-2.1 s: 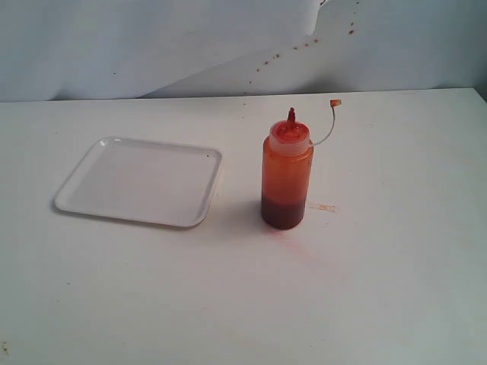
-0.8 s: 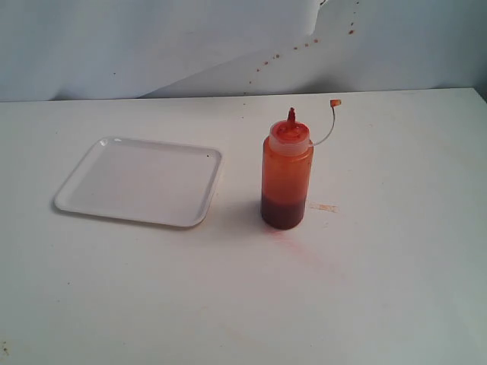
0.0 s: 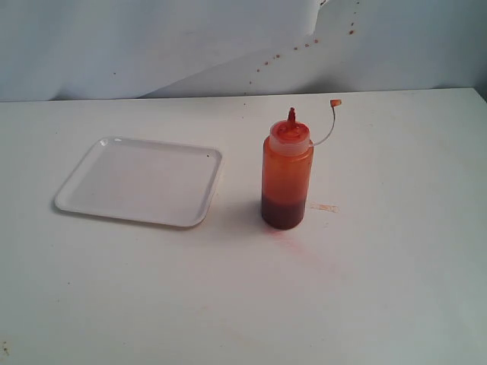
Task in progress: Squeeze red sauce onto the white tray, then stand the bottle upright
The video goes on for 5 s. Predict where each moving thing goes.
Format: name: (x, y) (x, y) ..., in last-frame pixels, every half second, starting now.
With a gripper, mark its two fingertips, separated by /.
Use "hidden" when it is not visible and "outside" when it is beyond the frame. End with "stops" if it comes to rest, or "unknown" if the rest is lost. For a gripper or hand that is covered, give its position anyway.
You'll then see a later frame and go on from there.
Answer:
robot's left gripper: outside outside outside outside (126, 125)/(126, 125) (182, 158)/(182, 158) (181, 159)/(194, 176) (222, 162)/(246, 202) (245, 158)/(273, 204) (268, 177)/(287, 225) (287, 174)/(305, 224)

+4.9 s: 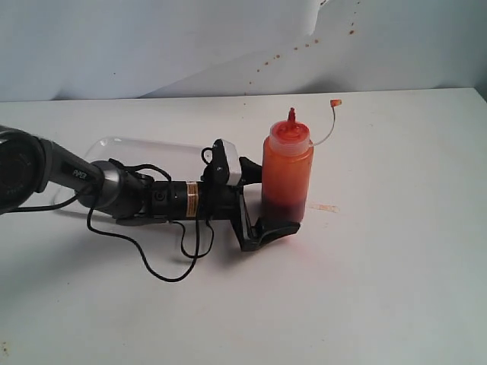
red sauce squeeze bottle: (287, 176) (288, 176) (288, 173) (285, 162) (273, 135) (208, 58) (133, 76) (58, 93) (43, 118) (56, 109) (61, 105)
robot's left gripper: (282, 178)/(300, 227) (298, 177)/(319, 225) (289, 166)/(316, 207) (290, 173)/(309, 200) (287, 146)/(299, 180) (203, 61)/(219, 90) (20, 76)/(61, 99) outside/(14, 133) outside (27, 57)/(2, 98) (42, 61)/(6, 93)

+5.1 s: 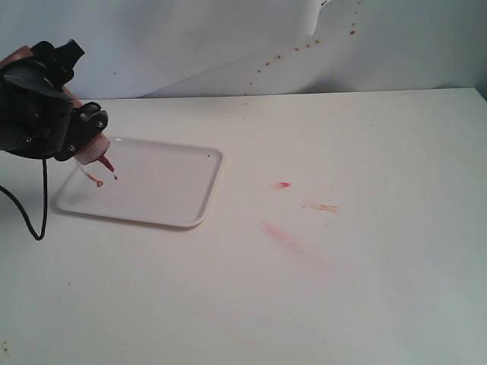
red sauce squeeze bottle: (60, 105) (60, 106) (61, 106) (68, 109) (71, 109) (74, 108) (76, 103) (67, 99) (67, 99) (68, 98) (73, 95)
robot's left gripper: (43, 61)/(5, 93) (45, 62)/(6, 93) (46, 63)/(8, 93) (58, 67)/(20, 96) (58, 67)/(20, 96) (68, 70)/(30, 99) (70, 60)/(33, 90) (59, 54)/(22, 84) (60, 54)/(23, 85) (60, 54)/(23, 85) (66, 51)/(29, 81)
robot's right gripper: outside outside (274, 84)/(281, 83) (113, 156)/(148, 117) (107, 150)/(150, 117) (95, 145)/(136, 106) (84, 141)/(125, 98) (64, 141)/(96, 106) (68, 138)/(96, 107) (68, 137)/(97, 108) (63, 139)/(106, 107)

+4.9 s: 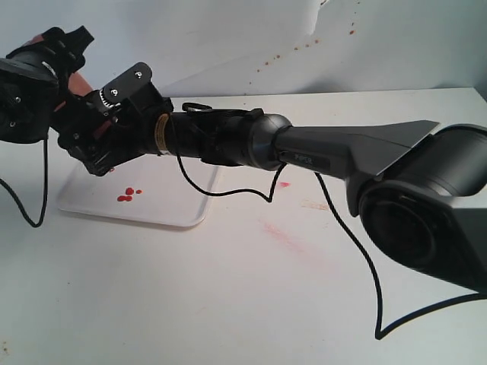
red sauce squeeze bottle: (72, 95) (77, 94) (78, 96) (73, 99) (74, 99) (72, 100) (73, 98) (75, 96) (80, 97) (87, 99) (88, 100)
robot's left gripper: (65, 52)/(28, 82) (69, 51)/(32, 81) (71, 52)/(34, 82) (68, 53)/(31, 83) (71, 53)/(34, 82) (70, 53)/(33, 83) (70, 53)/(33, 83) (72, 52)/(35, 82) (73, 52)/(36, 82) (67, 54)/(40, 92) (67, 53)/(41, 91)
robot's right gripper: (64, 141)/(109, 108) (70, 128)/(109, 95) (69, 132)/(101, 98) (64, 141)/(97, 104) (59, 141)/(98, 99) (69, 132)/(96, 104) (68, 131)/(95, 104) (60, 139)/(106, 98) (70, 146)/(114, 104) (169, 138)/(197, 131) (314, 123)/(336, 134)

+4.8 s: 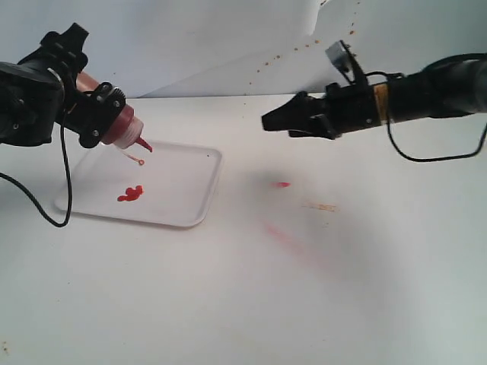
red sauce squeeze bottle: (89, 100) (88, 99) (100, 89) (97, 101) (125, 104) (162, 104) (196, 106) (231, 108) (237, 104) (227, 92) (231, 97)
robot's left gripper: (67, 54)/(41, 92) (65, 52)/(43, 92) (63, 55)/(67, 102) (47, 110)/(74, 144) (108, 113)/(132, 144) (159, 122)/(177, 150) (173, 127)/(192, 148) (248, 132)/(264, 162) (247, 127)/(264, 156) (244, 124)/(262, 139) (246, 130)/(263, 144)
robot's right gripper: (260, 125)/(283, 130) (369, 131)/(392, 147) (391, 148)/(391, 148) (391, 94)/(391, 94) (390, 91)/(390, 91) (372, 94)/(372, 94) (305, 96)/(305, 96) (294, 110)/(294, 110) (265, 130)/(278, 101) (265, 130)/(278, 100) (258, 129)/(272, 101)

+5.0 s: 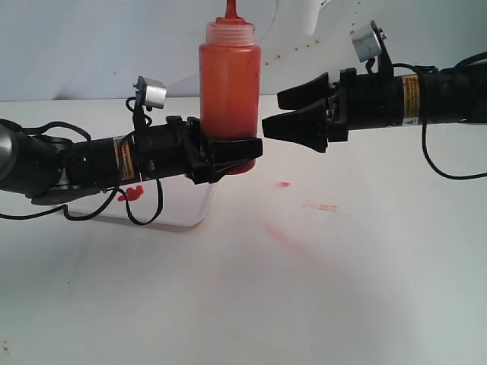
red sauce squeeze bottle: (231, 97) (251, 106) (267, 115) (265, 117) (265, 117) (267, 117) (268, 122) (272, 134) (270, 145) (269, 157) (269, 162)
robot's left gripper: (246, 130)/(263, 144) (261, 141)/(277, 157) (279, 151)/(295, 171) (276, 148)/(293, 171) (272, 146)/(291, 172) (258, 139)/(290, 173) (259, 146)/(289, 185) (220, 145)/(253, 183) (189, 138)/(225, 167) stops
robot's right gripper: (258, 129)/(272, 101) (239, 130)/(252, 94) (230, 126)/(241, 93) (230, 124)/(238, 97) (231, 125)/(239, 99) (232, 126)/(241, 100) (237, 125)/(249, 97) (241, 142)/(257, 117) (241, 169)/(256, 143) (239, 174)/(254, 146) (237, 181)/(257, 142)

